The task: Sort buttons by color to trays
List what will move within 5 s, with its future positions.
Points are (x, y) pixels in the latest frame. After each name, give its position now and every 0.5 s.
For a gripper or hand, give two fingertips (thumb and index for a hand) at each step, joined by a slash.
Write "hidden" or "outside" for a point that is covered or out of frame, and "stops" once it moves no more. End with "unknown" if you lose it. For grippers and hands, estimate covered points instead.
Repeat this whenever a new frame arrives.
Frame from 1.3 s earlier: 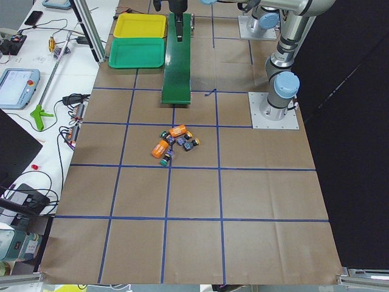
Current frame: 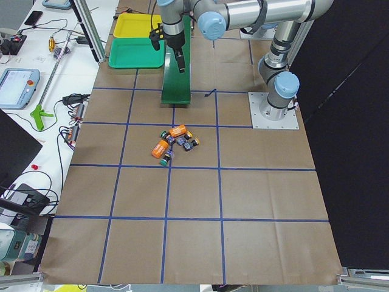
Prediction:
orange cylinder: (177, 131) (177, 131) (177, 131) (177, 131) (178, 130) (177, 128) (176, 124) (174, 121) (169, 105) (167, 90) (171, 81)
robot's left gripper: (182, 74)/(178, 60) (181, 100)/(177, 86) (178, 119)/(175, 105) (175, 132)/(173, 118) (175, 133)/(173, 120) (178, 132)/(176, 119) (180, 131)/(179, 123) (176, 127)/(176, 120) (167, 106)/(168, 99) (169, 90)/(172, 84) (169, 81)/(177, 78)

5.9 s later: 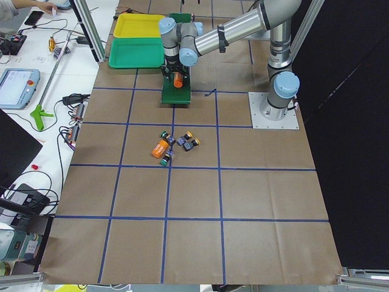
orange cylinder: (178, 80) (179, 73) (179, 67) (179, 60) (179, 55) (180, 49) (180, 44) (180, 40) (180, 36) (180, 31) (180, 25)
orange cylinder: (160, 148) (160, 148) (160, 148) (160, 148) (160, 148) (160, 148) (160, 148) (160, 149) (160, 150) (163, 126) (166, 100)
human hand: (53, 12)/(57, 13) (56, 9)/(61, 11) (59, 7)/(64, 9) (61, 5)/(66, 8) outside outside outside outside outside outside outside
robot's left gripper: (172, 82)/(184, 82) (165, 85)/(181, 83) (159, 109)/(175, 104) (154, 129)/(169, 121) (150, 135)/(167, 132) (155, 140)/(172, 140) (155, 144)/(172, 146) (159, 147)/(170, 148) (158, 146)/(167, 146) (158, 122)/(167, 121) (162, 93)/(170, 91)
robot's right gripper: (199, 5)/(185, 5) (198, 9)/(183, 9) (197, 9)/(183, 9) (197, 9)/(183, 9) (197, 9)/(183, 9) (198, 9)/(184, 9) (202, 11)/(187, 12) stops

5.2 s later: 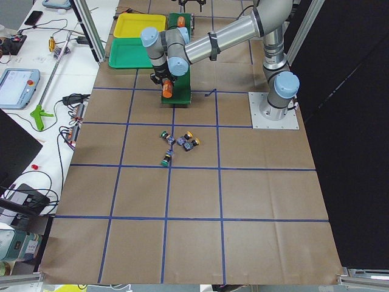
orange cylinder: (181, 23) (181, 19) (181, 15) (182, 13) (182, 11) (184, 10) (186, 9) (189, 9) stops
orange cylinder: (167, 89) (171, 84) (175, 80) (176, 74) (176, 69) (176, 63) (177, 57) hidden hidden hidden hidden
green push button: (168, 137) (168, 137) (168, 137) (168, 137) (168, 137) (168, 138) (167, 139) (169, 115) (171, 91) hidden hidden
robot's left gripper: (165, 87)/(174, 86) (171, 86)/(183, 84) (166, 93)/(181, 88) (161, 117)/(175, 108) (158, 137)/(171, 127) (162, 144)/(172, 135) (165, 141)/(170, 137) (164, 121)/(169, 117) (167, 89)/(172, 88) (174, 84)/(179, 83) (168, 89)/(183, 86)

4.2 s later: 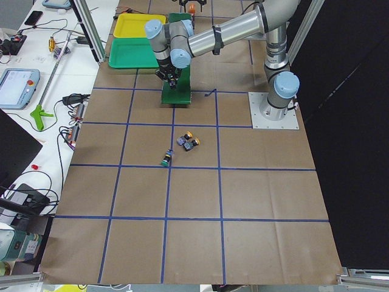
orange cylinder: hidden hidden hidden hidden (179, 23) hidden hidden hidden hidden hidden (185, 9)
green push button: (171, 81) hidden hidden hidden (184, 62) (184, 59) (184, 53) (184, 48) (182, 41) (177, 33) (163, 24)
robot's left gripper: (171, 85)/(176, 84) (174, 84)/(180, 83) (167, 96)/(183, 92) (174, 118)/(189, 109) (176, 129)/(188, 118) (177, 135)/(190, 124) (178, 135)/(194, 129) (179, 133)/(195, 133) (182, 134)/(197, 135) (178, 137)/(194, 139) (177, 140)/(192, 142)
robot's right gripper: (201, 13)/(186, 13) (202, 13)/(187, 14) (203, 12)/(188, 13) (203, 15)/(188, 15) (195, 26)/(181, 25) (191, 40)/(176, 38) (192, 49)/(178, 49) (191, 48)/(177, 47) (188, 45)/(181, 44) (183, 33)/(178, 33) (166, 26)/(161, 25)

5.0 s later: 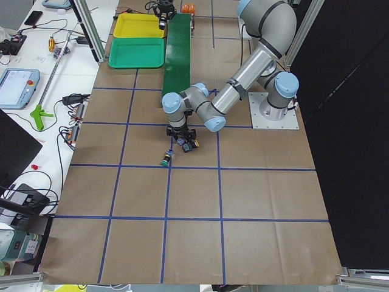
green push button: (162, 23) (155, 39) (148, 54) stops
yellow push button: (182, 139) (183, 134) (183, 130) (182, 109) (179, 96) hidden hidden hidden hidden hidden (179, 61)
robot's left gripper: (177, 140)/(192, 142) (180, 140)/(189, 141) (180, 132)/(189, 131) (181, 112)/(189, 109) (175, 99)/(183, 96) (174, 96)/(182, 93) (167, 97)/(182, 93) (169, 114)/(186, 112) (179, 127)/(195, 131) (184, 138)/(200, 143) (183, 144)/(197, 149)
robot's right gripper: (164, 27)/(159, 25) (152, 45)/(147, 44) (156, 44)/(144, 43) (172, 24)/(157, 24) (188, 13)/(174, 13) (192, 11)/(177, 11) (195, 10)/(181, 10) stops

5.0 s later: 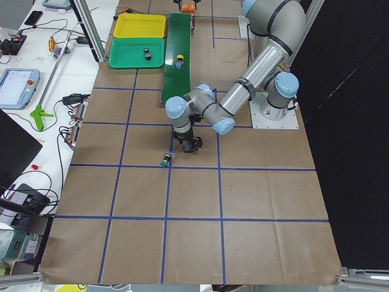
yellow push button: (179, 61) (180, 56) (180, 50) (180, 45) (180, 40) (181, 35) (181, 30) (178, 23) (167, 16) (155, 26) (150, 30)
yellow push button: (191, 145) (187, 144) (184, 143) (179, 134) (174, 109) (173, 96) (174, 90) (174, 86) hidden (176, 66) (177, 62)
robot's left gripper: (183, 144)/(197, 149) (184, 145)/(196, 150) (185, 147)/(192, 149) (176, 137)/(184, 137) (170, 109)/(178, 107) (170, 91)/(178, 89) (169, 89)/(180, 87) (162, 98)/(178, 94) (158, 118)/(176, 116) (153, 139)/(170, 141) (156, 150)/(173, 154)
robot's right gripper: (196, 11)/(181, 11) (195, 11)/(181, 12) (195, 11)/(181, 12) (195, 14)/(180, 14) (189, 28)/(175, 28) (187, 34)/(173, 34) (188, 31)/(175, 32) (182, 25)/(176, 24) (169, 15)/(163, 15) (154, 22)/(148, 22) (157, 19)/(145, 18)

